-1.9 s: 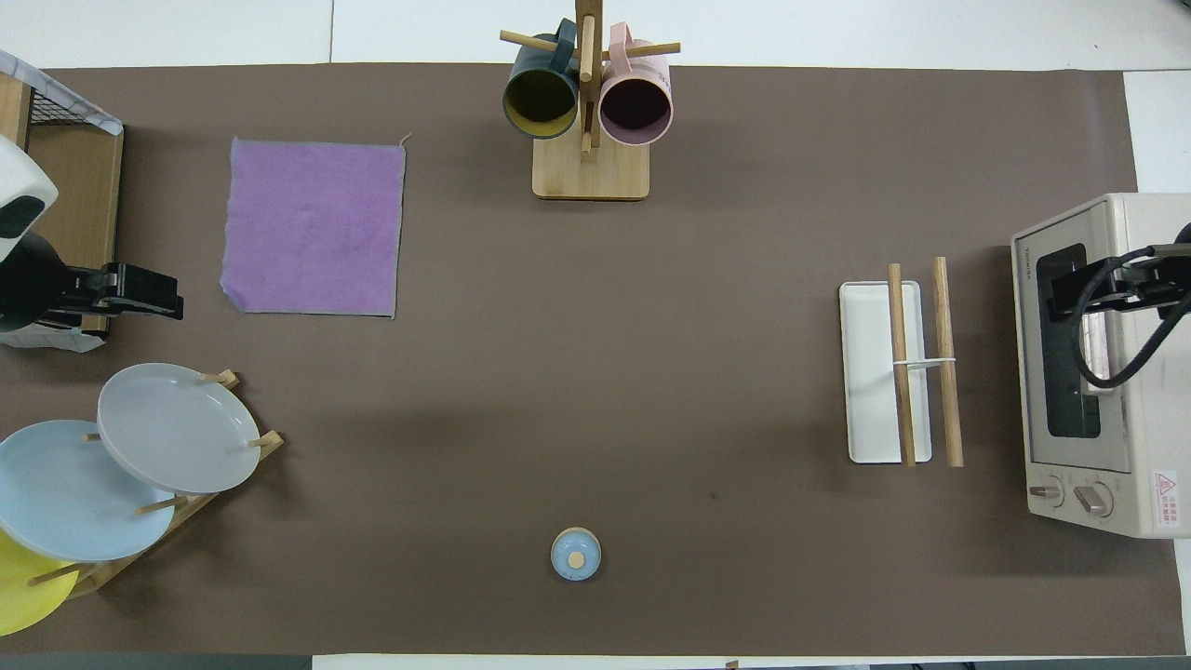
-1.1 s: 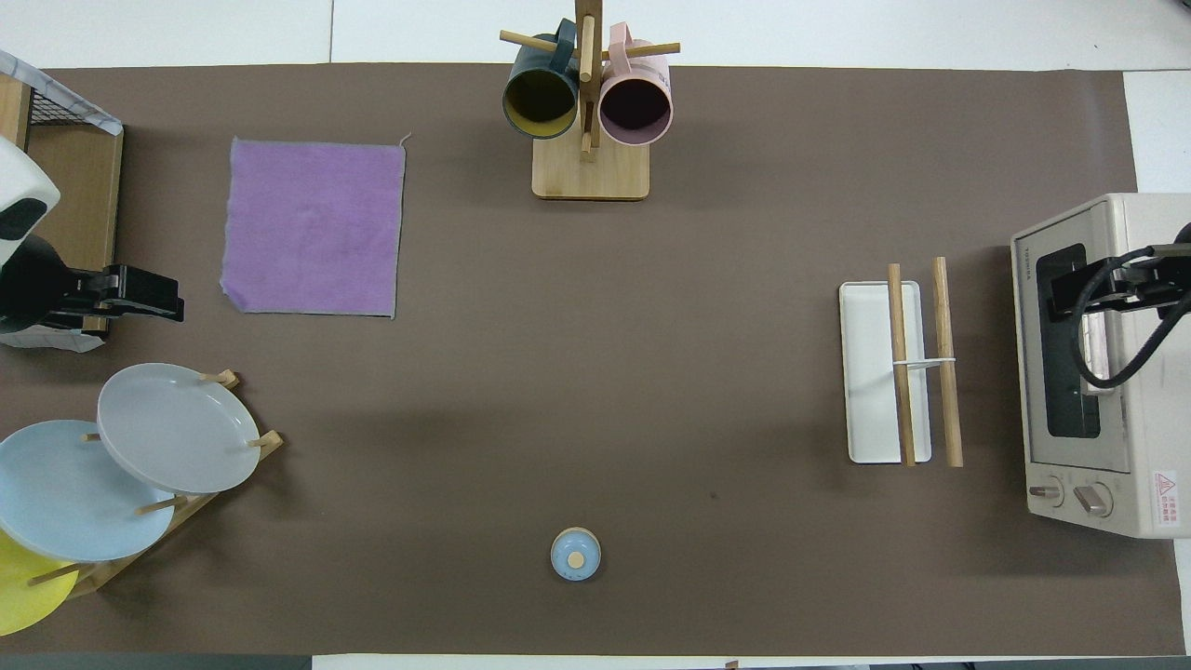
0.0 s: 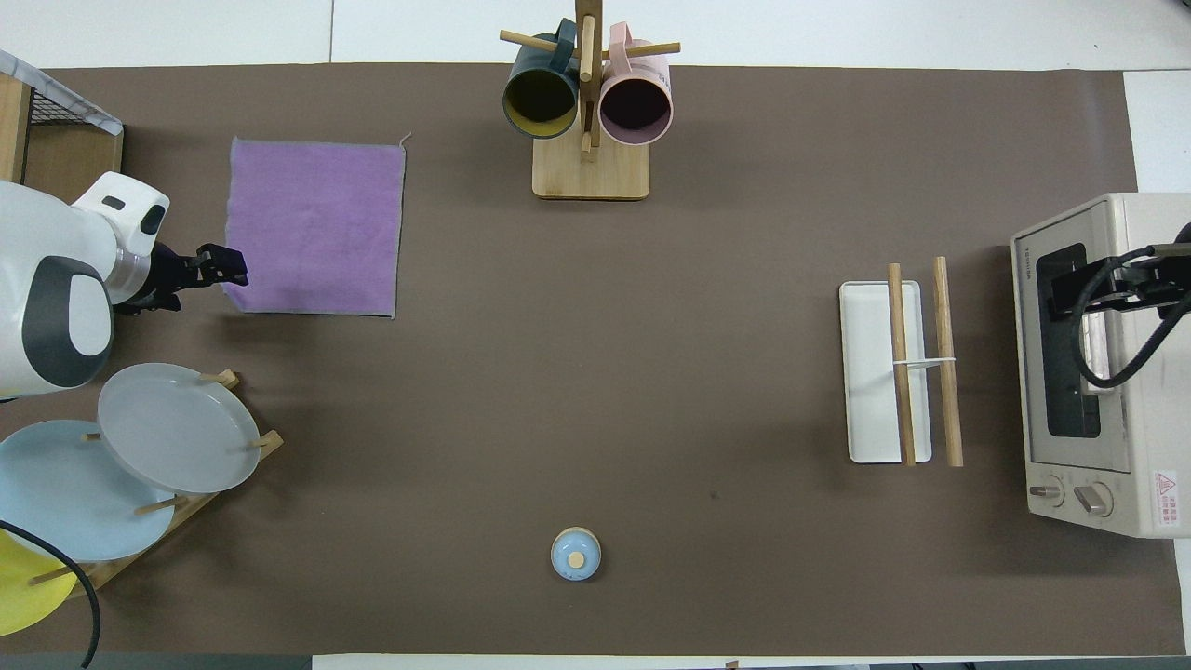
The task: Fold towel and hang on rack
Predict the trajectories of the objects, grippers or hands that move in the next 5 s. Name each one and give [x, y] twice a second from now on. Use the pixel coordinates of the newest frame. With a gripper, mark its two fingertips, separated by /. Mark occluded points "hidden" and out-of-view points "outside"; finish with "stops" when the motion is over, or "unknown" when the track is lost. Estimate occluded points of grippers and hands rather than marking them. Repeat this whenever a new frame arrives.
purple and grey towel: [315, 227] [315, 227] [315, 227] [315, 227] [315, 227] [316, 227] [366, 229] [392, 247] stops
robot's left gripper: [239, 277]/[176, 300] [247, 282]/[198, 304] [236, 287]/[202, 304] [225, 295]/[223, 296] [226, 294]/[225, 294] [252, 282]/[251, 283] [370, 280]/[369, 279] [405, 321]/[403, 320] [416, 313]/[365, 300] [360, 286]/[302, 282] [368, 275]/[317, 275]

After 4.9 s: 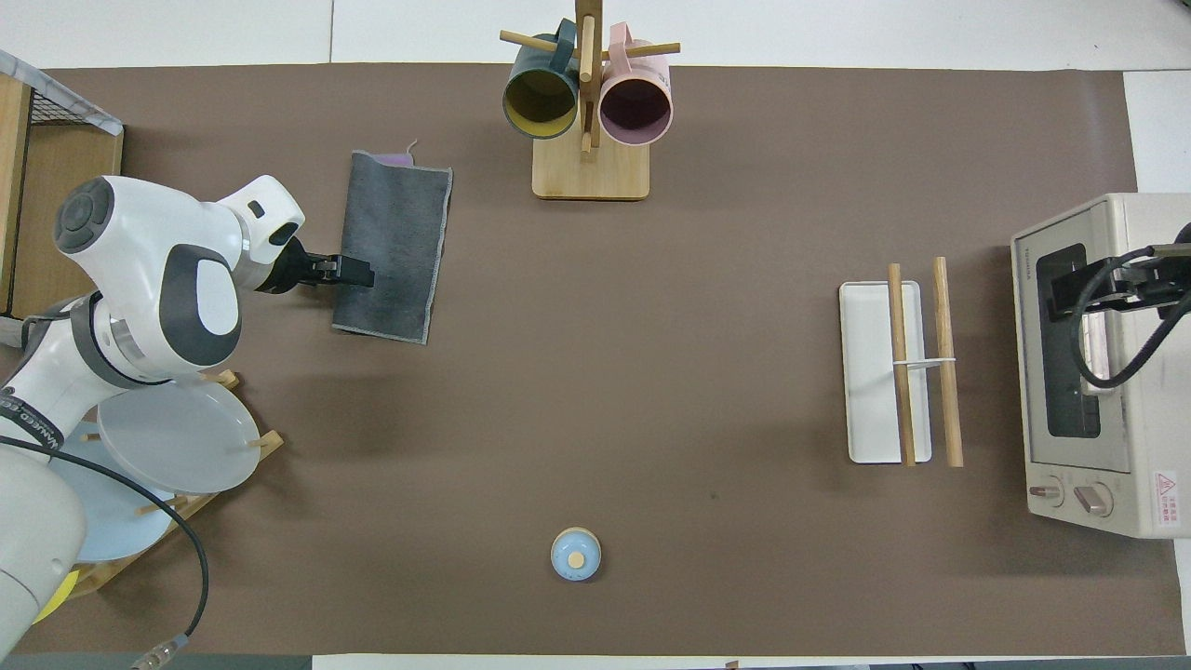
purple and grey towel: [393, 247] [393, 247] [393, 247] [392, 247] [388, 240] [381, 256] [411, 266] [466, 277] [535, 275] [574, 279] [581, 283]
robot's left gripper: [368, 276]/[316, 276] [377, 273]/[329, 273] [370, 274]/[345, 274] [359, 274]/[356, 274] [355, 259]/[353, 259] [353, 235]/[352, 235] [401, 233]/[401, 235] [452, 240]/[452, 242] [517, 235]/[518, 236] [556, 236]/[557, 237] [568, 239]/[568, 241]
robot's right gripper: [1162, 307]/[1059, 310] [1162, 307]/[1059, 310] [1163, 307]/[1060, 310] [1162, 307]/[1060, 310] [1163, 307]/[1060, 309] [1145, 294]/[1045, 297] [1026, 293]/[963, 241] [871, 289]/[867, 187] [720, 322]/[725, 218] [655, 316]/[667, 220] [618, 317]/[633, 222]

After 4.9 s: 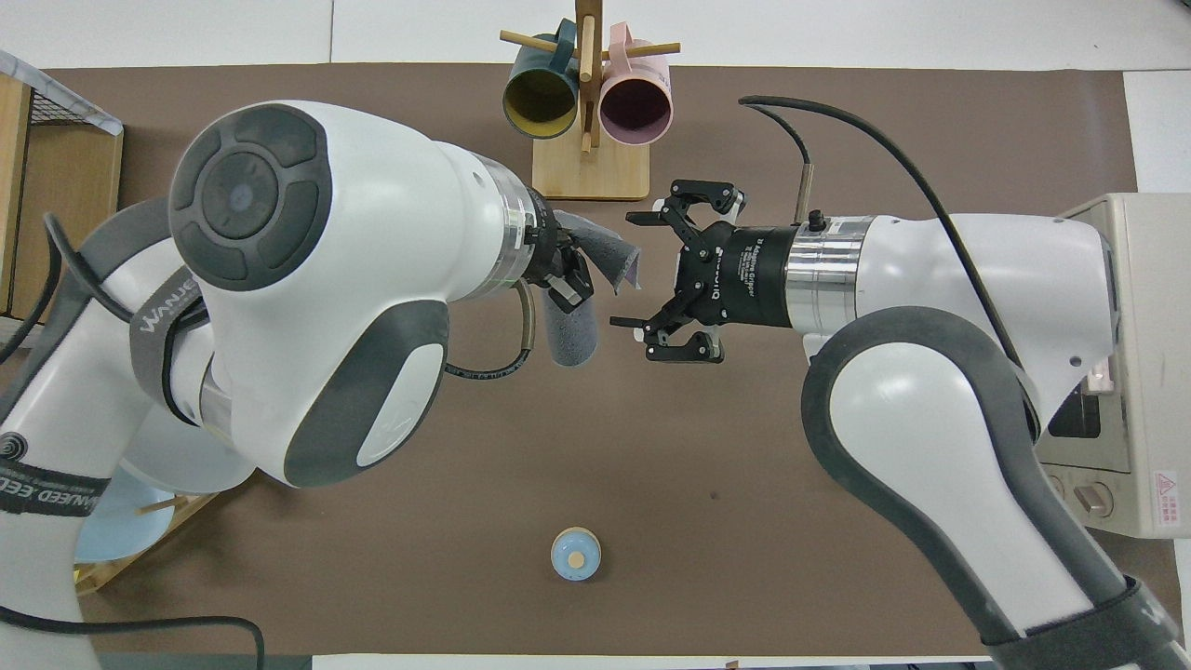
purple and grey towel: [581, 283] [581, 283] [579, 285] [577, 289] [580, 288] [647, 283] [763, 304] [866, 331] [921, 342] [936, 345] [934, 350]
robot's left gripper: [568, 240]/[569, 241] [568, 239]/[568, 241] [567, 239]/[568, 240] [567, 239]/[568, 240] [540, 215]/[574, 263] [457, 174]/[496, 260] [341, 150]/[353, 239] [298, 161]/[275, 242] [273, 187]/[212, 245] [221, 244]/[130, 263] [201, 312]/[101, 320]
robot's right gripper: [618, 317]/[632, 223] [611, 308]/[624, 219] [594, 288]/[600, 242] [595, 266]/[595, 264] [595, 268]/[595, 266] [670, 285]/[669, 283] [823, 291]/[822, 290] [920, 312]/[918, 312] [1000, 323]/[998, 322] [1020, 346]/[1018, 346] [1026, 354]/[1013, 354]

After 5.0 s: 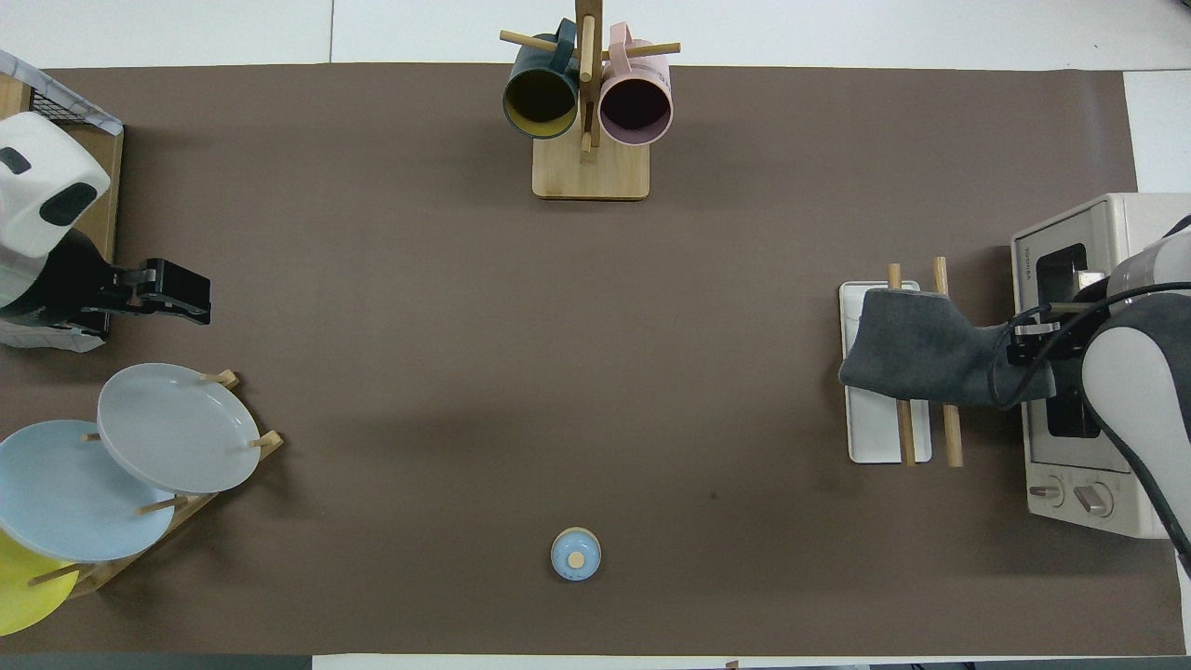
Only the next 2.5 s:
purple and grey towel: [934, 350] [908, 348] stops
robot's right gripper: [1026, 354]/[1013, 354] [1088, 326]/[1008, 327] [1155, 313]/[1061, 314] outside/[1101, 277] stops

